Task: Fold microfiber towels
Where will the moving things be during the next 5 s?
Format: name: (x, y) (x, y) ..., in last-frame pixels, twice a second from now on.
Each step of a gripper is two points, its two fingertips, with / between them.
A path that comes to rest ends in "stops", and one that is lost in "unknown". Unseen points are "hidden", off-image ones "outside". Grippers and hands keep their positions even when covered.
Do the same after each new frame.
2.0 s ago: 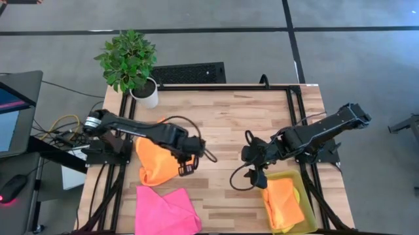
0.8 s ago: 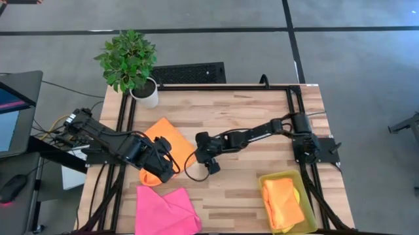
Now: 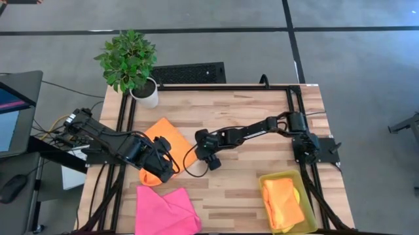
orange microfiber towel: (164, 151) (164, 151) (173, 151) (182, 150) (184, 149) (184, 149) (184, 149) (184, 149) (185, 149) (189, 147) (198, 136)
robot's left gripper: (163, 162)/(163, 162) (163, 162)/(163, 162) (163, 162)/(163, 162) (163, 161)/(166, 165) (173, 178)/(173, 182) (175, 177)/(173, 181) (175, 178)/(173, 181) (168, 181)/(167, 185) (164, 187)/(164, 187) (166, 181)/(166, 181) (171, 142)/(171, 142)
robot's right gripper: (202, 159)/(198, 150) (201, 155)/(201, 154) (213, 149)/(213, 149) (221, 145)/(221, 145) (221, 143)/(221, 143) (220, 143)/(220, 143) (220, 141)/(220, 141) (220, 139)/(220, 139) (221, 139)/(221, 139) (230, 139)/(230, 139) (236, 123)/(236, 123)

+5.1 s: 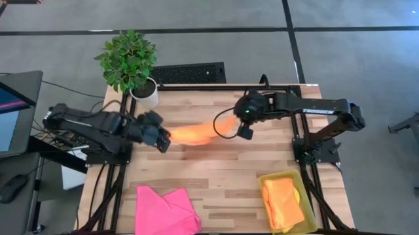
orange microfiber towel: (200, 133) (206, 114) (215, 95) (211, 124) (203, 140) (196, 145) (196, 144) (198, 143) stops
robot's left gripper: (169, 132)/(169, 132) (172, 96)/(172, 96) (178, 88)/(178, 88) (175, 119)/(175, 119) (170, 150)/(170, 150) (170, 163)/(170, 163) (170, 150)/(170, 150) (170, 140)/(170, 140) (173, 133)/(173, 133) (173, 129)/(174, 131) (173, 141)/(175, 146)
robot's right gripper: (238, 117)/(238, 117) (247, 95)/(247, 95) (254, 92)/(254, 92) (253, 125)/(253, 125) (249, 146)/(249, 145) (245, 152)/(245, 152) (238, 136)/(238, 135) (238, 128)/(238, 128) (238, 126)/(238, 124) (237, 125)/(239, 121) (237, 139)/(240, 131)

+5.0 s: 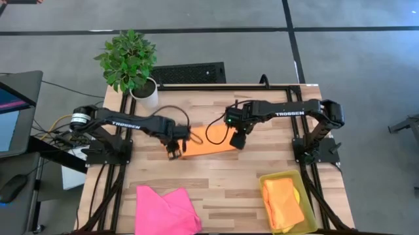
orange microfiber towel: (199, 140) (199, 140) (198, 140) (198, 140) (204, 140) (213, 140) (221, 140) (226, 136) (230, 133) (232, 129) (234, 128)
robot's left gripper: (173, 141)/(175, 146) (173, 155)/(173, 161) (171, 151)/(171, 157) (168, 152)/(169, 157) (169, 155)/(169, 155) (193, 154)/(193, 154) (217, 144)/(217, 144) (229, 134)/(229, 134) (240, 124)/(240, 124) (238, 118)/(238, 118) (239, 106)/(239, 106)
robot's right gripper: (237, 139)/(240, 131) (235, 152)/(236, 145) (235, 154)/(236, 147) (234, 154)/(235, 147) (239, 152)/(241, 145) (241, 146)/(243, 138) (246, 139)/(248, 131) (254, 134)/(256, 126) (259, 133)/(261, 125) stops

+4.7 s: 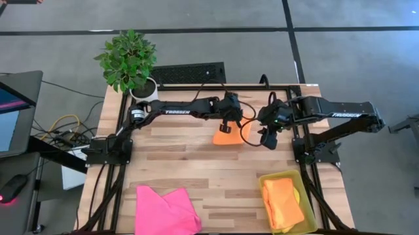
orange microfiber towel: (232, 128) (234, 127) (235, 128) (236, 130) (236, 130) (236, 130) (236, 129) (236, 129) (237, 127) (238, 127) (241, 129)
robot's left gripper: (237, 113)/(237, 113) (237, 109)/(237, 109) (239, 114)/(239, 114) (241, 110)/(240, 115) (230, 111)/(230, 116) (216, 102)/(216, 108) (196, 99)/(197, 105) (188, 97)/(190, 103) stops
robot's right gripper: (259, 133)/(261, 125) (258, 132)/(261, 125) (258, 132)/(260, 124) (257, 132)/(260, 124) (262, 139)/(263, 131) (249, 153)/(248, 144) (242, 154)/(240, 146) (240, 154)/(239, 146) (242, 148)/(242, 140) (243, 147)/(244, 140) (244, 145)/(244, 144)

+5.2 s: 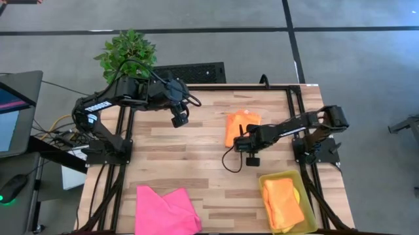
orange microfiber towel: (243, 130) (257, 151) (273, 173) (284, 189) (287, 198) stops
robot's left gripper: (187, 96)/(189, 102) (187, 96)/(190, 102) (188, 101)/(191, 107) (189, 102)/(191, 108) (189, 102)/(191, 108) (189, 102)/(191, 108) (179, 114)/(181, 120) (171, 153)/(174, 158) (152, 178)/(155, 182) (174, 198)/(175, 201) (177, 196)/(178, 198)
robot's right gripper: (248, 147)/(248, 147) (267, 161)/(267, 161) (288, 183)/(288, 183) (301, 210)/(301, 209) (301, 216)/(301, 216) (302, 218)/(299, 213) (304, 221)/(300, 211) (281, 197)/(278, 189) (249, 162)/(248, 154) (242, 150)/(241, 142) (242, 151)/(241, 143)

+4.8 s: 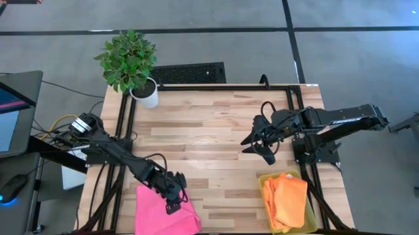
pink microfiber towel: (166, 213) (166, 213) (166, 213) (168, 211) (179, 191) (183, 183) stops
robot's left gripper: (180, 200)/(181, 202) (178, 193)/(178, 195) (181, 192)/(181, 195) (185, 187)/(185, 190) (196, 156)/(196, 159) (201, 147)/(202, 149) (174, 151)/(176, 153) (158, 164)/(160, 164) (152, 168)/(154, 168) stops
robot's right gripper: (242, 151)/(241, 143) (242, 151)/(241, 143) (242, 151)/(241, 143) (242, 151)/(241, 143) (242, 151)/(241, 143) (242, 151)/(241, 143) (224, 149)/(223, 141) (205, 147)/(205, 140) (196, 150)/(197, 143) (198, 148)/(199, 142) (200, 151)/(201, 146)

